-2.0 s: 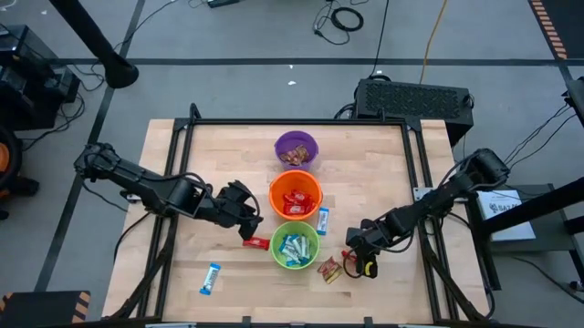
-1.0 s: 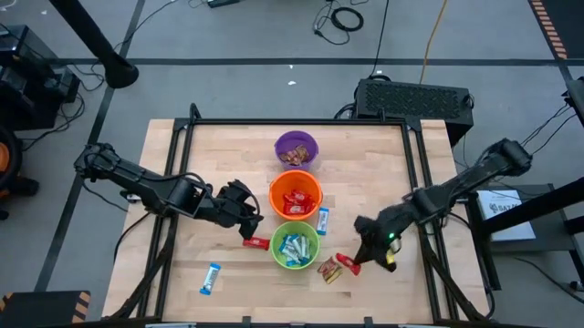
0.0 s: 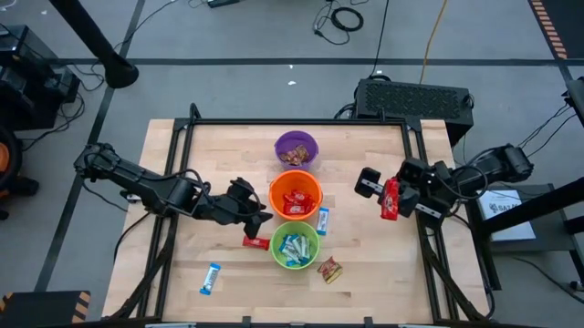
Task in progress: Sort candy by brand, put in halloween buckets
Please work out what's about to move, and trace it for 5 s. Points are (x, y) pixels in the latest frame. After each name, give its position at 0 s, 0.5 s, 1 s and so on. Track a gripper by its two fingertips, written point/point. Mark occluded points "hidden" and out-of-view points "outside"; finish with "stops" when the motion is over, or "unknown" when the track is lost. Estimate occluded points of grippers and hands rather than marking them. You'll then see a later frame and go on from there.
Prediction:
red candy bar: (391, 199) (383, 169) (367, 180) (344, 163) (321, 175) (303, 190) (299, 198) stops
robot's left gripper: (266, 207)/(273, 215) (268, 208)/(274, 215) (269, 194)/(276, 201) (280, 187)/(286, 188) (280, 175)/(286, 176) (281, 178)/(287, 181) (257, 224)/(263, 232) (212, 264)/(220, 269) (202, 262)/(211, 266) (206, 262)/(214, 267) (211, 265)/(215, 268)
robot's right gripper: (391, 202)/(391, 202) (385, 177)/(385, 177) (370, 185)/(370, 185) (348, 168)/(348, 168) (327, 183)/(327, 183) (311, 191)/(311, 189) (319, 173)/(319, 171) (321, 183)/(321, 181) stops

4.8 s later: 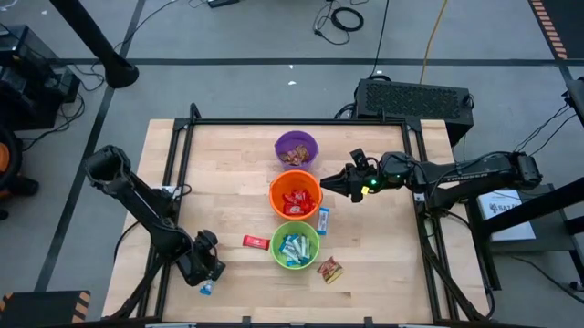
blue and white candy bar: (210, 279) (210, 281) (210, 282) (211, 282) (211, 282) (210, 283) (210, 283) (212, 266) (215, 245) (218, 223) (222, 211)
robot's left gripper: (209, 265)/(215, 268) (213, 267)/(214, 268) (224, 272)/(224, 272) (196, 295)/(200, 298) (196, 289)/(202, 299) (199, 293)/(199, 293) (205, 299)/(205, 299) (213, 283)/(213, 283) (209, 251)/(209, 251) (216, 241)/(216, 241) (223, 229)/(223, 229)

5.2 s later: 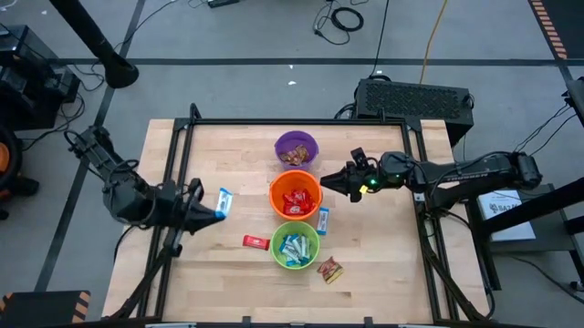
blue and white candy bar: (224, 203) (227, 193) (248, 209) (273, 233) (290, 244) (297, 249) stops
robot's left gripper: (224, 218)/(224, 218) (227, 205)/(227, 205) (245, 219)/(245, 219) (277, 247)/(277, 247) (287, 246)/(288, 248) (287, 248)/(289, 250) (289, 243)/(290, 244) (294, 234)/(294, 235) (297, 226)/(297, 228) (298, 217)/(299, 220) (298, 217)/(299, 219)
robot's right gripper: (321, 182)/(321, 179) (320, 179)/(321, 176) (320, 178)/(321, 176) (320, 173)/(321, 172) (321, 181)/(321, 179) (336, 202)/(337, 200) (349, 236)/(351, 231) (342, 260)/(350, 253) (340, 270)/(346, 262) (338, 273)/(341, 265) (339, 269)/(339, 269)

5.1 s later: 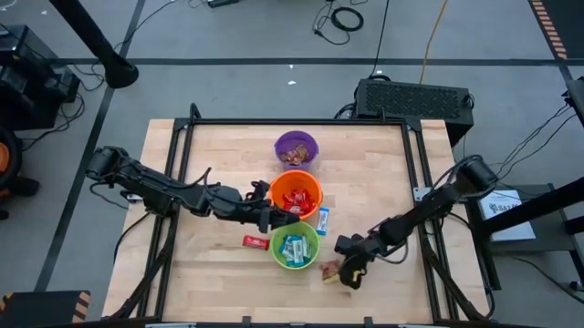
brown and yellow candy packet: (331, 272) (341, 231) (363, 152) (381, 120) (376, 123) (347, 169) (328, 179) (314, 167) (300, 154) stops
robot's left gripper: (298, 217)/(299, 219) (292, 210)/(291, 214) (292, 191)/(293, 194) (290, 171)/(292, 173) (290, 170)/(293, 172) (282, 187)/(286, 188) (268, 203)/(274, 203) (256, 214)/(263, 215) (244, 236)/(247, 243) (241, 233)/(241, 245) (243, 234)/(241, 248)
robot's right gripper: (341, 272)/(341, 272) (347, 231)/(347, 231) (366, 164)/(366, 164) (385, 120)/(385, 119) (383, 123)/(383, 123) (363, 176)/(363, 176) (316, 159)/(316, 159) (307, 149)/(309, 147) (324, 133)/(328, 124) (339, 142)/(341, 136) (333, 151)/(335, 144)

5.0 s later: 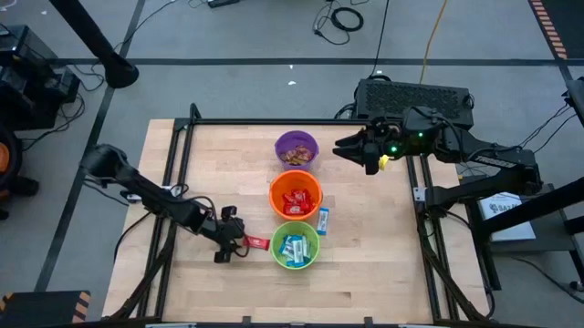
robot's left gripper: (243, 234)/(241, 248) (247, 235)/(246, 248) (246, 240)/(245, 246) (246, 246)/(246, 246) (257, 241)/(259, 247) (260, 242)/(257, 252) (268, 244)/(260, 258) stops

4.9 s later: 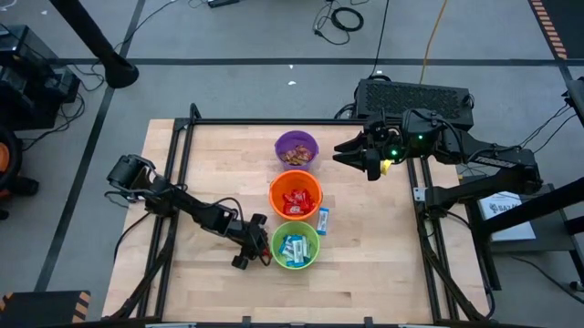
red candy bar: (263, 250) (263, 249) (245, 204) (226, 160) (218, 149) (216, 144) (220, 147) (223, 143) (265, 166) (302, 194) (299, 200)
robot's left gripper: (265, 247)/(261, 256) (262, 250)/(260, 259) (248, 253)/(246, 258) (229, 152)/(229, 158) (218, 144)/(212, 150) (220, 135)/(214, 135) (223, 139)/(219, 142) (226, 145)/(227, 155) (265, 148)/(269, 156) (297, 185)/(302, 193) (291, 173)/(299, 185)
robot's right gripper: (333, 157)/(334, 149) (333, 157)/(334, 149) (333, 157)/(334, 149) (333, 156)/(334, 147) (333, 155)/(333, 146) (333, 154)/(333, 147) (333, 155)/(333, 147) (334, 163)/(333, 155) (333, 162)/(333, 154) (334, 163)/(334, 156) (345, 197)/(349, 188)

